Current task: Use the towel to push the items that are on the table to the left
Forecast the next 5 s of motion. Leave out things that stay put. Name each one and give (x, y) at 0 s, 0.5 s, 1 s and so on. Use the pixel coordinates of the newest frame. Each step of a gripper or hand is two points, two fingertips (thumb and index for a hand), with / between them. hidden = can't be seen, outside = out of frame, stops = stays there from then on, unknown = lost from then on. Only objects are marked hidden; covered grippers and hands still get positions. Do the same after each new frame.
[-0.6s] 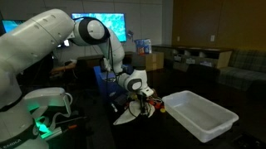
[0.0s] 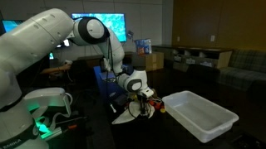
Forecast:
white towel: (135, 112) (140, 118) (144, 124) (149, 127) (153, 125) (153, 120) (151, 116) (148, 111) (147, 109) (147, 107) (146, 105)
human hand: (67, 62)/(70, 64) (68, 64)/(71, 65) (69, 65)/(72, 66) (72, 66)/(75, 67) (76, 65)/(79, 67) (78, 65)/(81, 66) (79, 64)/(82, 65) (78, 63)/(81, 64) (76, 58)/(79, 59) (72, 51)/(75, 52) (68, 43)/(71, 44)
gripper: (144, 112)/(144, 112) (149, 118)/(149, 118) (156, 126)/(156, 126) (162, 129)/(162, 129) (165, 126)/(165, 126) (165, 121)/(165, 120) (161, 115)/(161, 115) (157, 111)/(157, 111) (154, 109)/(154, 109) (152, 106)/(152, 106) (151, 100)/(151, 100)

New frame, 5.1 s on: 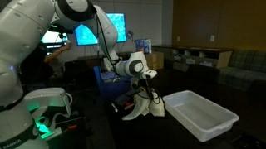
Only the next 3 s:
white towel: (146, 105) (163, 96) (180, 88) (193, 84) (198, 94) (200, 115) (200, 115)
human hand: (68, 42)/(71, 43) (74, 41)/(77, 42) (81, 39)/(83, 40) (85, 38)/(88, 39) (82, 37)/(85, 38) (68, 33)/(72, 34) (55, 31)/(59, 32)
gripper: (152, 99)/(152, 99) (163, 89)/(163, 89) (184, 77)/(184, 77) (196, 69)/(196, 69) (202, 75)/(199, 72) (205, 74)/(197, 70) (194, 68)/(183, 65)

